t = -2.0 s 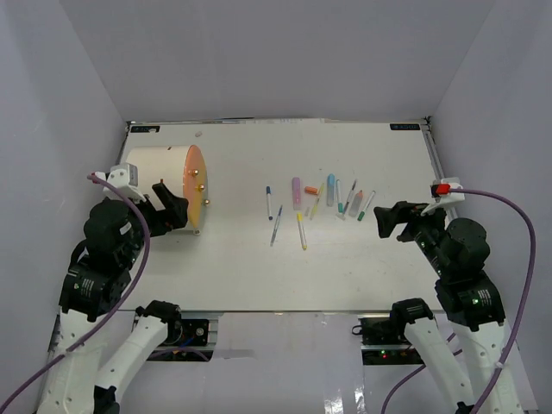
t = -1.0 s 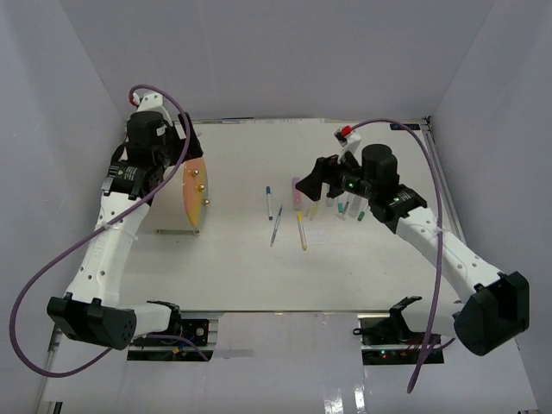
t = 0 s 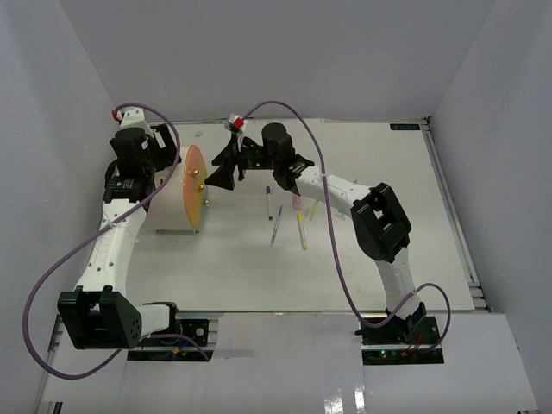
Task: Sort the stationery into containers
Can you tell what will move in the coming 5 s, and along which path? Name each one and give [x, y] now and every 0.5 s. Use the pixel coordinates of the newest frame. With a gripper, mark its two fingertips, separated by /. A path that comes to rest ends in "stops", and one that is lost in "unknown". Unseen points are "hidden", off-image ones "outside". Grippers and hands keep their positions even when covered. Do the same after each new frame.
orange drawer: [178, 177] [178, 177] [178, 177] [178, 177] [178, 177] [192, 178] [203, 178] stops
robot's left gripper: [142, 155]/[172, 147] [147, 155]/[176, 147] [149, 154]/[178, 147] [151, 154]/[179, 147] [153, 154]/[182, 147] [154, 154]/[182, 147] [153, 154]/[182, 147] [154, 154]/[182, 147] [156, 156]/[185, 149] [148, 164]/[178, 156] [149, 171]/[179, 163]
robot's right gripper: [205, 181]/[211, 164] [196, 183]/[201, 167] [194, 181]/[199, 167] [191, 176]/[194, 167] [192, 175]/[193, 170] [207, 173]/[209, 169] [222, 174]/[223, 170] [226, 180]/[232, 165] [252, 172]/[271, 162] [264, 197]/[279, 191] [266, 200]/[276, 197]

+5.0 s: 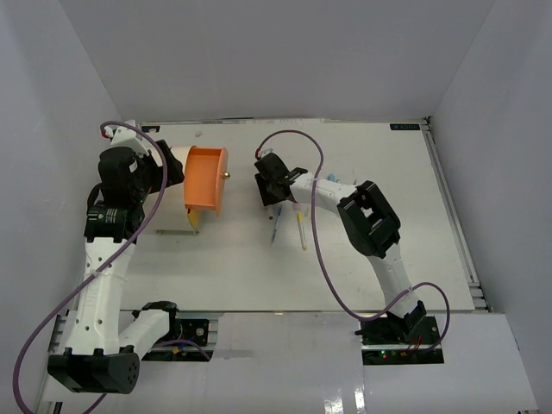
white marker with blue cap: [269, 203] [273, 199] [262, 151] [220, 151] [203, 158] [204, 172] [205, 184] stops
white marker with yellow cap: [302, 231] [302, 231] [302, 231] [302, 231] [302, 231] [302, 231] [302, 231] [302, 231] [302, 232] [300, 221] [274, 179]
thin blue pen: [276, 226] [285, 228] stops
robot's left gripper: [149, 171]/[179, 163] [148, 172]/[179, 163] [148, 172]/[179, 163] [149, 174]/[179, 165] [146, 176]/[176, 166] [147, 177]/[177, 167] [151, 180]/[181, 171] [152, 183]/[181, 174] [152, 185]/[182, 176] stops
robot's right gripper: [267, 200]/[276, 197] [270, 198]/[271, 198] [260, 146]/[261, 146] [219, 145]/[220, 144] [198, 153]/[205, 153] [205, 156]/[226, 151] [291, 196]/[313, 190] [300, 232]/[313, 228] [299, 232]/[305, 230] [308, 237]/[311, 236] [269, 172]/[272, 172]

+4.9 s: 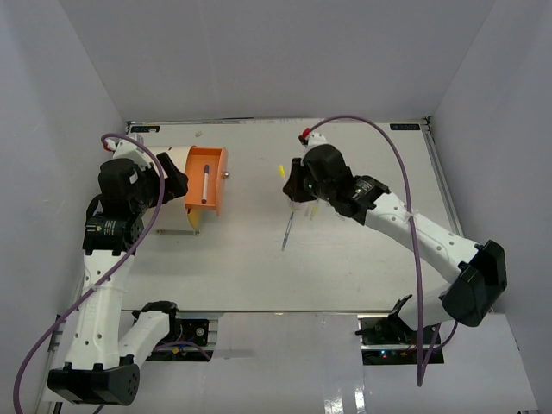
white marker with yellow cap: [287, 188] [216, 144] [201, 180] stops
white marker with green cap: hidden [367, 205] [367, 205] hidden [367, 205] [367, 205] [371, 207] [357, 181] [288, 147] [211, 156] [202, 174]
robot's right gripper: [284, 190]/[288, 189] [212, 143]/[215, 143] [193, 159]/[206, 159] [248, 150]/[268, 146] [360, 187]/[375, 190] [367, 198]/[377, 202] [366, 204]/[374, 207] [372, 195]/[375, 195] [279, 130]/[282, 130] [208, 154]/[211, 154] [195, 155]/[210, 154]

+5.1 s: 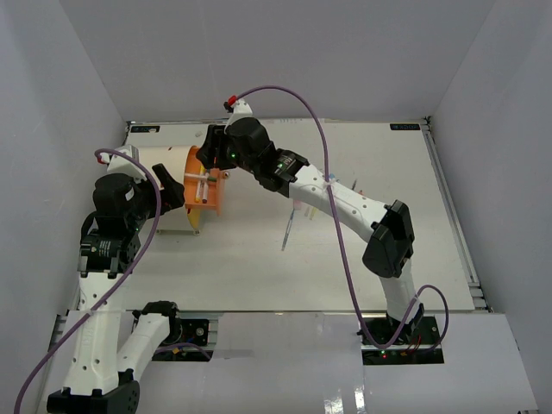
white marker with teal cap: [339, 196] [339, 196] [339, 196] [343, 195] [343, 193] [317, 155] [233, 141] [193, 167] [195, 161] stops
robot's left gripper: [151, 194]/[181, 185] [151, 194]/[181, 185] [152, 194]/[182, 185] [153, 196]/[183, 187] [153, 196]/[183, 187] [153, 196]/[183, 187] [153, 196]/[183, 187] [153, 196]/[182, 187] [153, 197]/[182, 187] [151, 178]/[181, 168] [141, 156]/[172, 148]
robot's right gripper: [198, 153]/[214, 152] [315, 143]/[329, 142] [336, 181]/[345, 180] [337, 194]/[345, 193] [340, 192]/[342, 192] [336, 152]/[338, 152] [229, 136]/[232, 135] [191, 161]/[196, 161] [191, 152]/[207, 149] [261, 150]/[275, 142] [245, 185]/[252, 170]

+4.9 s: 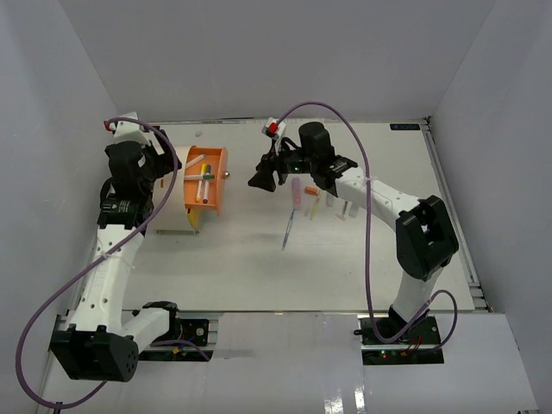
orange drawer: [205, 179] [205, 179] [202, 179] [188, 178] [178, 177] stops
white marker with blue cap: [206, 184] [206, 184] [202, 184] [188, 183] hidden hidden hidden hidden hidden hidden hidden
white marker with green cap: [199, 177] [199, 177] [195, 177] [180, 176] hidden hidden hidden hidden hidden hidden hidden
robot's left gripper: [141, 157]/[172, 148] [146, 159]/[177, 153] [150, 158]/[180, 153] [152, 158]/[181, 152] [153, 157]/[182, 150] stops
robot's right gripper: [248, 182]/[256, 168] [227, 180]/[232, 164] [217, 183]/[222, 167] [203, 184]/[206, 168] [193, 189]/[197, 172] [192, 187]/[197, 170] [203, 195]/[209, 180] [200, 192]/[204, 178] [198, 192]/[201, 181] [198, 189]/[199, 185] [208, 191]/[209, 186]

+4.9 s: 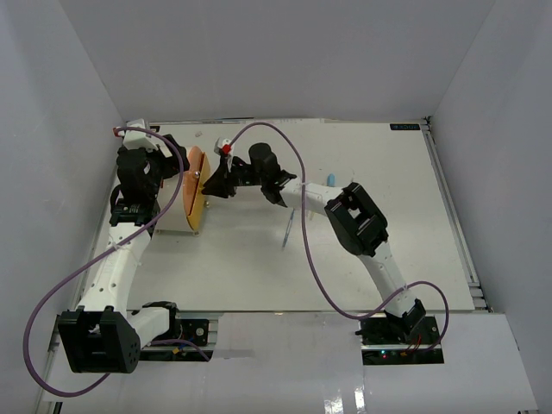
yellow drawer: [186, 190] [196, 190] [205, 190] [213, 190] stops
thin dark purple pen: [348, 198] [348, 198] [348, 198] [348, 198] [348, 198] [348, 198] [348, 197] [346, 193] [326, 177] [307, 162] [283, 151]
robot's right gripper: [203, 190]/[204, 186] [224, 191]/[226, 186] [234, 192]/[236, 185] [263, 176]/[279, 160] [331, 171]/[359, 172] [341, 190]/[356, 193] [343, 189]/[350, 190] [345, 189]/[352, 190] [347, 191]/[351, 192] [346, 175]/[348, 176] [282, 146]/[284, 146]

